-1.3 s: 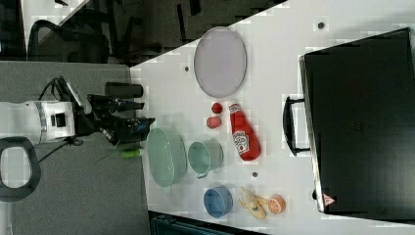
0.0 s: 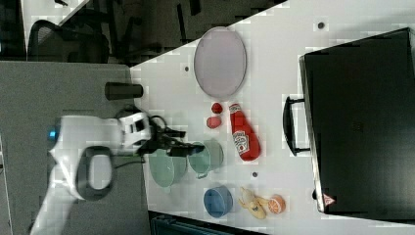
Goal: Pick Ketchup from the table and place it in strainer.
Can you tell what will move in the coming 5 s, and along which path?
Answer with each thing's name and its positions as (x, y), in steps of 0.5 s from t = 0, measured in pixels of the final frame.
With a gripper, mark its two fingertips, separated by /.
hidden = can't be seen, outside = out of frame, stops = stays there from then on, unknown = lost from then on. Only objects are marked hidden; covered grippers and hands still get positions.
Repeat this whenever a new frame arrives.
red ketchup bottle: (244, 134) (244, 134) (244, 134) (243, 133) (229, 132) (207, 130) (185, 129) (153, 141) (151, 151) (157, 158) (161, 162)
black two-finger gripper: (204, 148)/(185, 134) (221, 141)/(208, 133) (239, 135)/(230, 133) (247, 136)/(238, 135) (237, 135)/(228, 134) (215, 134)/(206, 132) (194, 133)/(185, 131) (159, 147)/(151, 145) (156, 157)/(149, 155) (162, 164)/(155, 163) (156, 164)/(147, 159)

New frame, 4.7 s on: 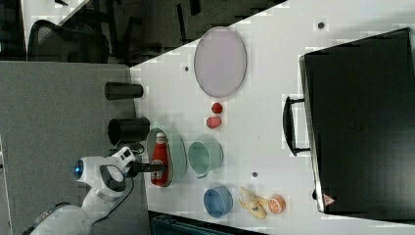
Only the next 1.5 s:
black two-finger gripper: (165, 167)/(158, 166) (149, 162)/(138, 154) (133, 156)/(119, 141) (119, 151)/(101, 130)

